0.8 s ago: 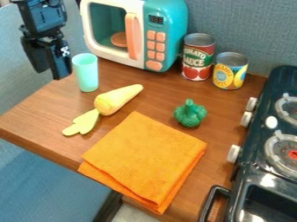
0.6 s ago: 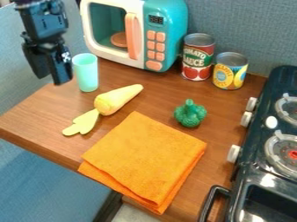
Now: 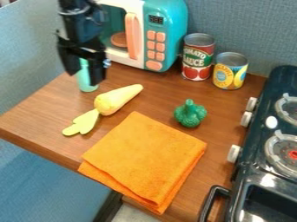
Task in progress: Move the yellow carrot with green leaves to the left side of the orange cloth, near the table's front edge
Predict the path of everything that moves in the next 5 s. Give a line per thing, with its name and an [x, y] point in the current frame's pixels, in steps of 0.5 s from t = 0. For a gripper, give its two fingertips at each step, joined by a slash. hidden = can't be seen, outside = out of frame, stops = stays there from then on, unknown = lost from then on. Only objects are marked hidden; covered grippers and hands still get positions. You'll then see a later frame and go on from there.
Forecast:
yellow carrot with green leaves: [106, 107] [106, 107] [106, 107] [106, 106] [105, 105] [101, 105] [99, 106] [88, 107] [71, 114] [65, 122] [66, 127]
black robot gripper: [72, 74]/[96, 84] [101, 81]/[124, 91] [114, 86]/[137, 96] [118, 90]/[139, 101] [117, 90]/[138, 102] [111, 92]/[129, 103] [109, 95]/[123, 105] [99, 96]/[112, 106] [83, 102]/[96, 112] [76, 110]/[90, 120] [77, 113]/[90, 123]

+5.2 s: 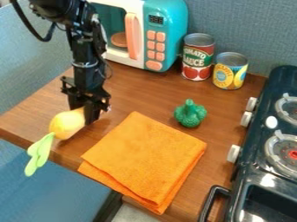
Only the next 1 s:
yellow carrot with green leaves: [66, 128] [72, 133] [78, 137]
black robot gripper: [77, 114]/[90, 124] [77, 103]/[95, 112] [77, 91]/[100, 99]

